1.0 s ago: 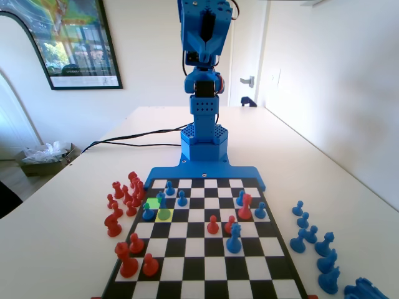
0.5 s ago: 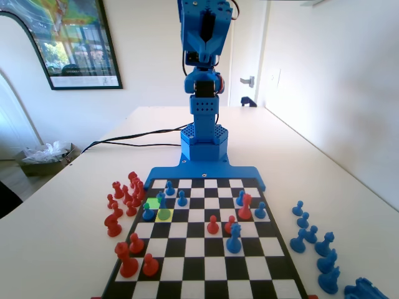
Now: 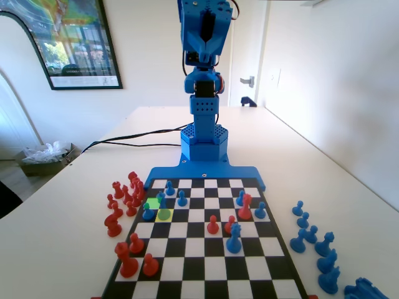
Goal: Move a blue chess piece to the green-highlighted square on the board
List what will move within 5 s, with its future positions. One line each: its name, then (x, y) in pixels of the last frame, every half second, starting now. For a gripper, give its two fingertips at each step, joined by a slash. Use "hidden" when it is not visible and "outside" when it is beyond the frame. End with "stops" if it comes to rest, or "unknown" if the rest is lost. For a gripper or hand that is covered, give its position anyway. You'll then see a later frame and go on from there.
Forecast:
gripper: (201, 76)/(201, 76) (201, 76)/(201, 76) (204, 86)/(204, 86) (193, 113)/(193, 113) (162, 144)/(163, 144) (164, 188)/(172, 188) (158, 203)/(167, 203) (162, 206)/(171, 206) (156, 207)/(164, 207) (154, 213)/(164, 214) (158, 216)/(167, 216)

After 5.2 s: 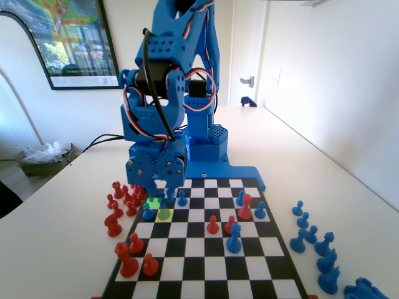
blue chess king: (163, 207) (163, 206) (162, 196) (156, 188) (151, 191) (150, 194) stops
gripper: (161, 218)/(170, 218) (160, 217)/(164, 217) (165, 198)/(169, 198) (151, 196)/(155, 196) (148, 200)/(151, 200) (145, 206)/(149, 206) (148, 205)/(162, 205) (148, 190)/(152, 190) (165, 146)/(165, 146) (203, 85)/(203, 85) (204, 75)/(205, 76)

